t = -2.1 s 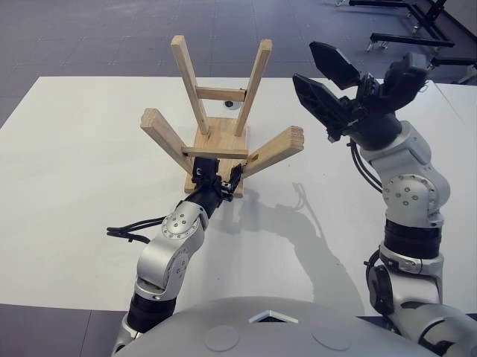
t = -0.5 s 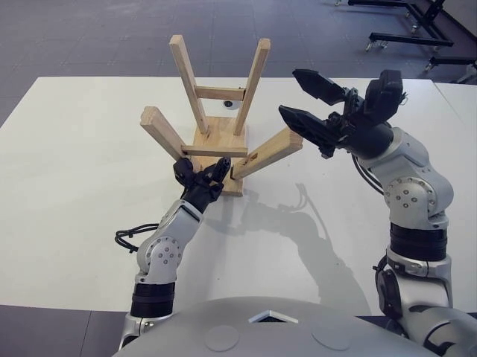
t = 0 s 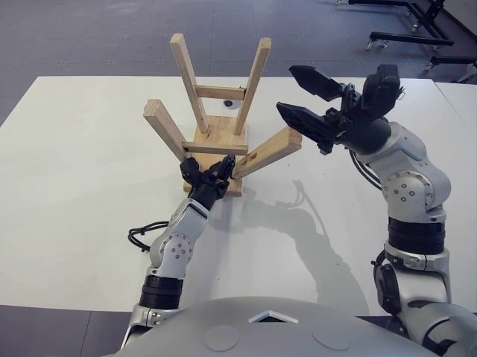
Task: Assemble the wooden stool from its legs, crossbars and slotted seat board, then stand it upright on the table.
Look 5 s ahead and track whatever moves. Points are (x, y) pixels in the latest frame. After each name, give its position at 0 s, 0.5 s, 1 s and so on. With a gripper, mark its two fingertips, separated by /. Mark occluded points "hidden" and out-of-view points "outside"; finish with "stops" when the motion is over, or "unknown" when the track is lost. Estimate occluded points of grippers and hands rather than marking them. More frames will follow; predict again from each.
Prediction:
wooden stool: (220, 127) (219, 127) (219, 126) (220, 125) (218, 124) (216, 122) (215, 119) stops
left gripper: (223, 161)/(233, 155) (221, 155)/(231, 154) (226, 154)/(236, 152) (230, 154)/(240, 150) (229, 149)/(239, 147) (226, 146)/(237, 143) (218, 145)/(233, 141) (207, 147)/(223, 144) (170, 89)/(187, 87) (150, 65)/(172, 64) (136, 52)/(162, 53)
right gripper: (289, 68)/(277, 103) (282, 75)/(268, 110) (284, 68)/(267, 103) (285, 62)/(266, 96) (282, 63)/(264, 96) (280, 59)/(260, 92) (277, 48)/(254, 82) (298, 30)/(279, 64) (313, 71)/(299, 107) (302, 86)/(289, 121) (289, 91)/(277, 124)

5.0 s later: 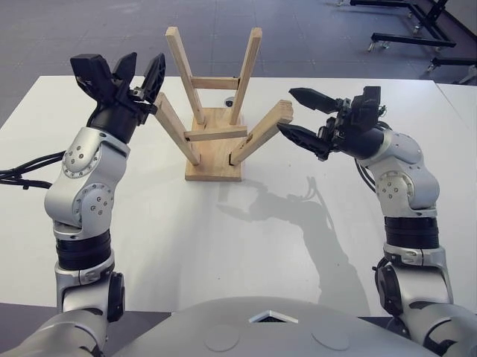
left gripper: (136, 52)/(162, 53) (140, 53)/(167, 55) (144, 51)/(171, 55) (149, 51)/(176, 58) (151, 51)/(178, 57) (152, 49)/(179, 57) (154, 49)/(181, 57) (154, 57)/(180, 64) (155, 55)/(181, 62) (157, 56)/(183, 63) (158, 59)/(183, 65)
right gripper: (289, 91)/(277, 124) (300, 78)/(290, 108) (286, 92)/(281, 120) (282, 88)/(275, 114) (277, 80)/(268, 106) (270, 74)/(262, 101) (282, 1)/(259, 44) (250, 59)/(233, 92) (239, 79)/(231, 108) (243, 83)/(237, 110) (243, 89)/(238, 116)

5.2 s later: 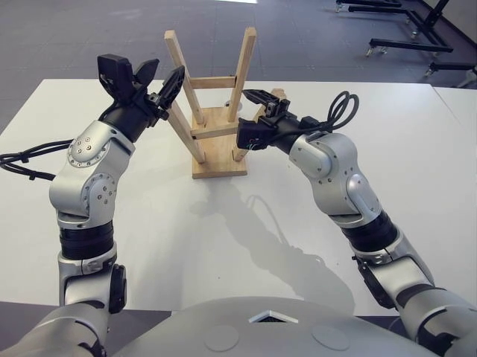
left gripper: (158, 60)/(183, 65) (159, 59)/(185, 65) (161, 57)/(187, 65) (159, 57)/(184, 63) (155, 56)/(181, 63) (154, 53)/(180, 59) (146, 39)/(172, 44) (136, 21)/(162, 26) (186, 20)/(211, 23) (172, 11)/(197, 12) (159, 29)/(184, 30)
right gripper: (242, 91)/(238, 118) (242, 93)/(239, 119) (242, 94)/(239, 118) (336, 6)/(300, 8) (296, 77)/(271, 90) (284, 91)/(262, 106) (297, 77)/(273, 92) (318, 56)/(290, 69) (259, 26)/(235, 36) (287, 7)/(258, 10) (297, 22)/(269, 25)

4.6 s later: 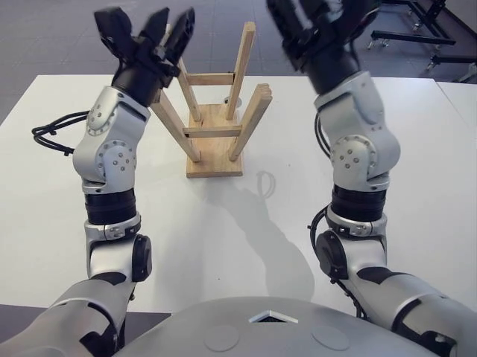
wooden stool: (212, 112) (215, 115) (218, 117) (221, 119) (201, 133) (197, 136) (198, 135) (201, 152) (221, 157) (217, 157) (213, 157)
left gripper: (168, 7)/(192, 8) (157, 36)/(181, 38) (145, 65)/(170, 68) (134, 94)/(159, 98) (52, 92)/(81, 89) (89, 121)/(114, 125) (140, 154)/(160, 168) (162, 155)/(180, 170) (150, 162)/(164, 176) (160, 174)/(173, 193) (171, 187)/(181, 210)
right gripper: (297, 0)/(267, 0) (297, 30)/(270, 34) (298, 61)/(274, 68) (298, 91)/(277, 102) (240, 135)/(229, 160) (318, 61)/(303, 80) (274, 105)/(259, 120) (263, 150)/(251, 170) (294, 156)/(280, 176) (282, 167)/(272, 188) (270, 178)/(263, 199)

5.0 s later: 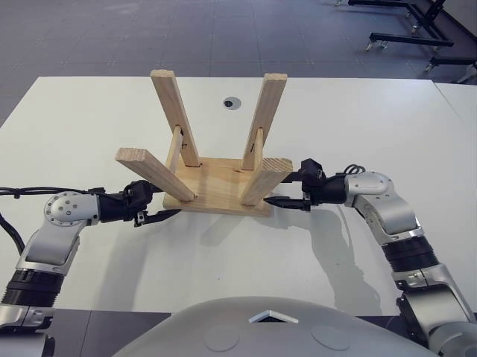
wooden stool: (213, 157) (213, 157) (217, 157) (223, 164) (229, 179) (235, 194) (238, 203) (238, 204) (240, 204) (243, 203) (241, 198)
left gripper: (171, 187)/(181, 210) (175, 185)/(184, 207) (179, 184)/(188, 205) (183, 189)/(191, 206) (185, 194)/(192, 210) (187, 200)/(193, 214) (181, 207)/(185, 223) (164, 217)/(166, 238) (162, 223)/(164, 247) (182, 225)/(184, 247) (187, 226)/(192, 246)
right gripper: (270, 178)/(263, 199) (265, 182)/(258, 204) (259, 187)/(253, 207) (262, 190)/(256, 208) (272, 198)/(265, 212) (282, 206)/(274, 217) (292, 216)/(286, 230) (304, 231)/(303, 257) (305, 236)/(305, 269) (295, 232)/(292, 259) (293, 233)/(290, 252)

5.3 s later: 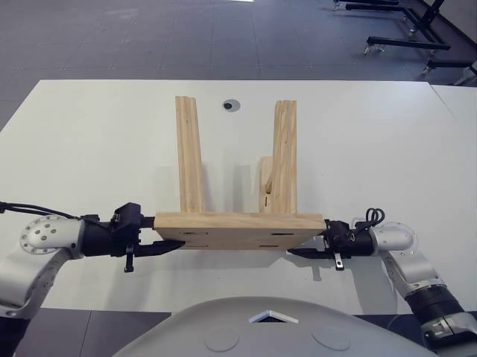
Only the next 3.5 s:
wooden stool: (238, 194) (234, 151) (236, 151) (239, 162) (238, 159) (235, 153) (227, 113) (221, 83)
left gripper: (183, 224)/(186, 242) (161, 197)/(173, 205) (155, 170)/(165, 172) (151, 142)/(159, 140) (162, 165)/(168, 175) (176, 202)/(180, 227) (180, 155)/(192, 171) (181, 114)/(199, 121)
right gripper: (291, 232)/(287, 251) (336, 166)/(332, 179) (360, 177)/(356, 189) (381, 207)/(374, 219) (333, 214)/(332, 229) (269, 214)/(275, 235) (247, 162)/(245, 180) (241, 123)/(231, 138)

